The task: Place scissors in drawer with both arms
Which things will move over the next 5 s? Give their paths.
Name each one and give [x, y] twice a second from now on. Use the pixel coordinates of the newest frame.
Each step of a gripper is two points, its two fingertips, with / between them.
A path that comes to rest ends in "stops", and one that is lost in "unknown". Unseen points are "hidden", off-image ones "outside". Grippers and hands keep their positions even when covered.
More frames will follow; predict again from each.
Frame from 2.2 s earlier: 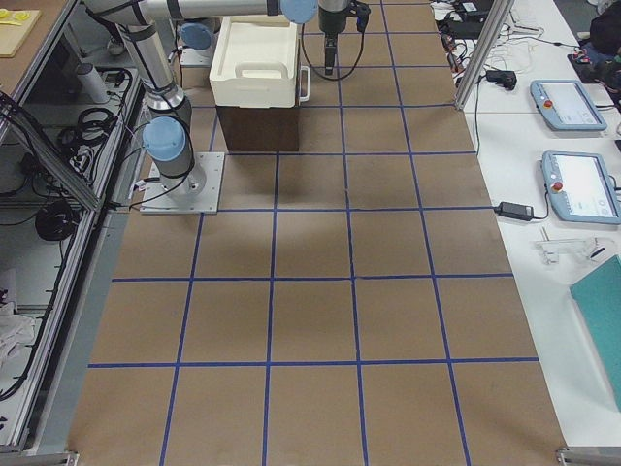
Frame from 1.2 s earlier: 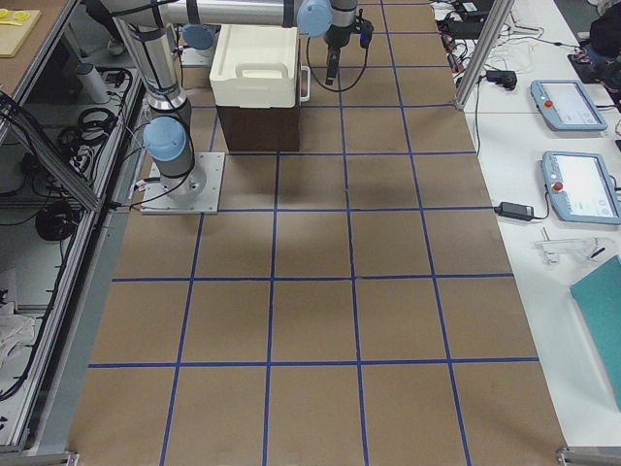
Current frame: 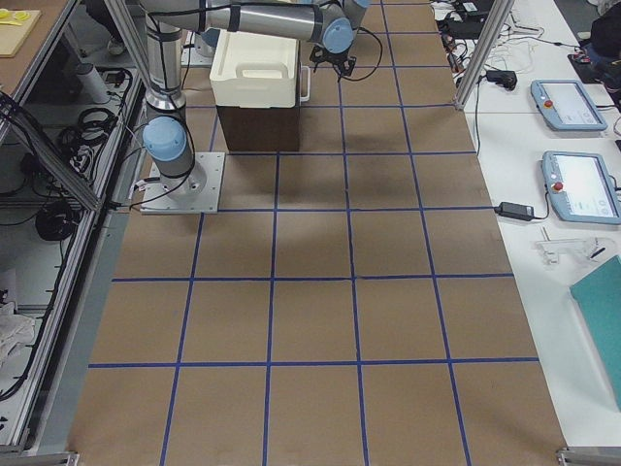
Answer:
wooden drawer with white handle: [275, 87] [275, 87] [275, 87] [275, 87] [276, 87] [286, 87] [295, 87] [304, 88] [311, 88] [315, 89] [318, 90]
cream plastic box: [255, 58] [255, 58] [255, 58] [255, 58] [256, 58] [259, 57] [263, 56] [268, 54] stops
robot's left gripper: outside [345, 3]/[327, 4] [349, 9]/[331, 10] [350, 14]/[332, 13] [345, 19]/[328, 16] [343, 18]/[327, 16] [342, 20]/[328, 18] [340, 20]/[330, 18] [338, 19]/[332, 18] [341, 14]/[336, 13] [346, 6]/[340, 5]
robot's right gripper: [315, 72]/[337, 81] [314, 86]/[334, 91] [307, 87]/[326, 93] [305, 89]/[323, 95] [306, 92]/[322, 97] [318, 94]/[329, 97] [328, 93]/[340, 96] [335, 95]/[346, 98] [342, 96]/[353, 98] [345, 96]/[356, 98] [350, 97]/[362, 99]

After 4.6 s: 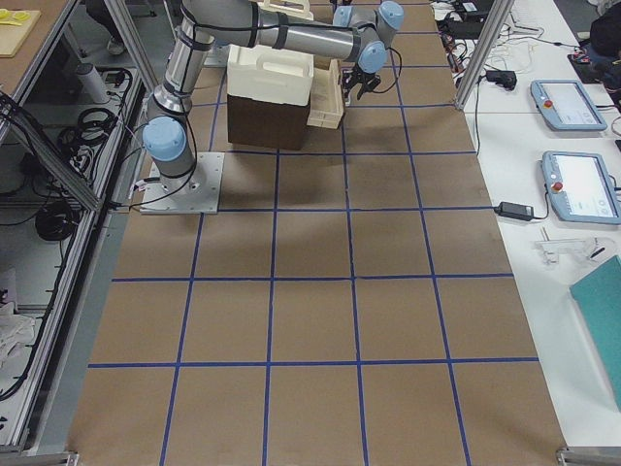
dark brown cabinet: [270, 96] [267, 97] [265, 98] [262, 99] stops
cream plastic box: [273, 52] [269, 53] [265, 55] [261, 56] [258, 57] stops
robot's left gripper: [342, 13]/[336, 12] [347, 5]/[341, 4] outside outside outside outside outside outside [358, 2]/[351, 2] [351, 24]/[344, 24] [340, 42]/[333, 43]
robot's right gripper: [346, 97]/[357, 99] [351, 97]/[362, 99] [354, 98]/[366, 100] [357, 98]/[369, 99] [360, 98]/[371, 99] [359, 94]/[372, 96] [356, 85]/[378, 88] [354, 59]/[381, 60] [339, 45]/[367, 50] [333, 42]/[354, 55] [338, 43]/[349, 60]

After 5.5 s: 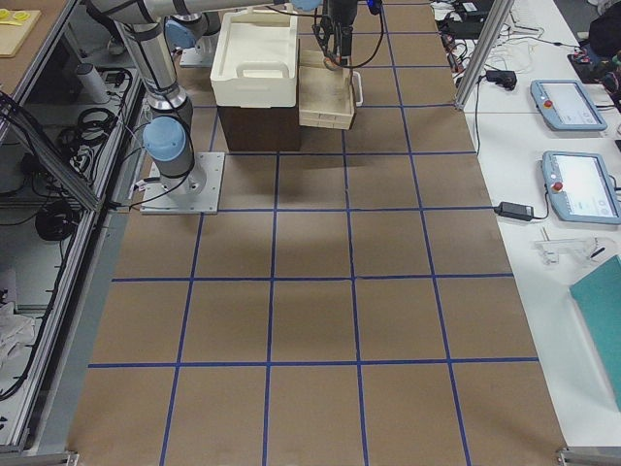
orange-handled scissors: [331, 59] [328, 69] [326, 78] [324, 85] [322, 90] stops
robot's left gripper: [334, 54]/[326, 54] [331, 65]/[323, 66] [330, 74]/[322, 75] [325, 81]/[317, 82] [323, 86]/[315, 86] [327, 78]/[309, 81] [334, 55]/[313, 60] [344, 18]/[327, 25] outside outside outside

